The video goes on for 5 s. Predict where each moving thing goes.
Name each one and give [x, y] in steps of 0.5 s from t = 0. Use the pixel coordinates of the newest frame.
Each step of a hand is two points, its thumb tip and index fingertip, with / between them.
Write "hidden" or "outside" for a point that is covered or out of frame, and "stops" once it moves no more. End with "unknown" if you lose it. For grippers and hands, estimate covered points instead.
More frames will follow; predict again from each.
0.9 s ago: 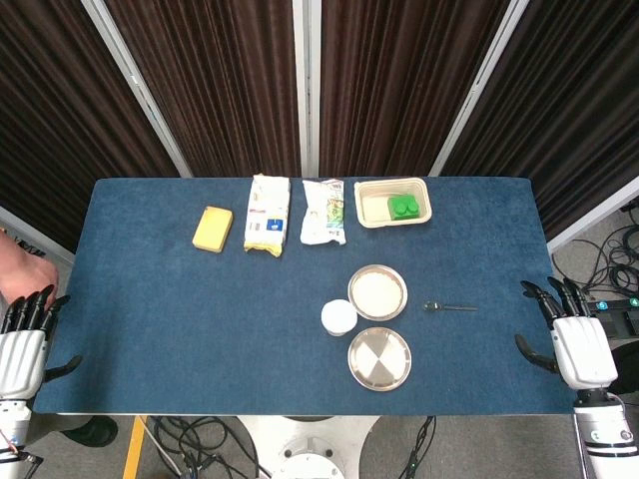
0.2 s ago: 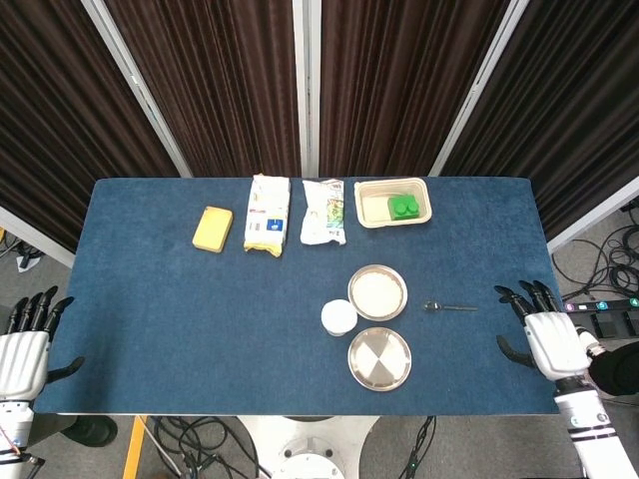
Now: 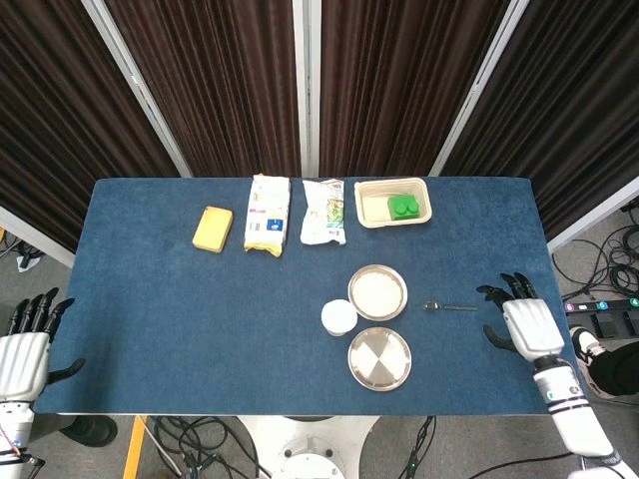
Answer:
small metal spoon: [449, 307] [449, 307] [449, 307] [449, 307] [449, 307] [449, 306] [436, 295] [406, 289] [385, 290] [395, 286] [395, 286]
right robot hand: [485, 326]/[478, 289] [466, 320]/[459, 293] [452, 316]/[446, 298] [451, 312]/[447, 300] [450, 309]/[447, 301] [450, 309]/[446, 301] [442, 297]/[434, 288] [410, 290]/[403, 282] [388, 290]/[378, 281] [399, 287]/[390, 279] [404, 288]/[395, 279]

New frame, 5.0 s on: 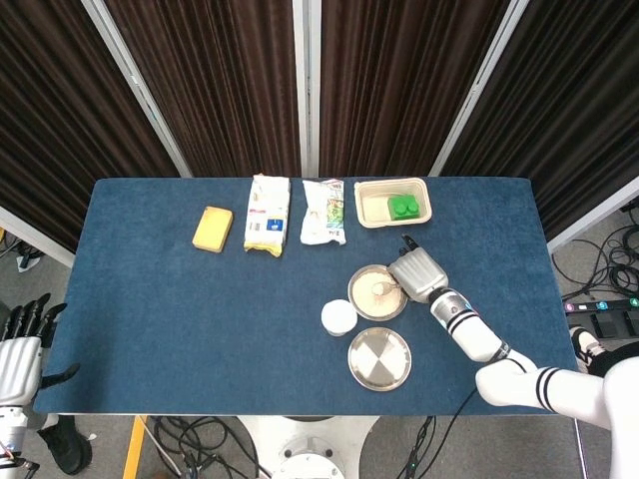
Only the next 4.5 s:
small metal spoon: [395, 286] [383, 293] [363, 300] [349, 297] [347, 300] [353, 298] [369, 319] [381, 350] stops
right robot hand: [404, 288]/[395, 279] [393, 296]/[382, 285] [363, 301]/[348, 290] [353, 296]/[336, 287] [353, 299]/[336, 293] [357, 299]/[340, 293] [373, 321]/[360, 310] [388, 346]/[380, 337] [414, 337]/[403, 315] [429, 331]/[417, 302]

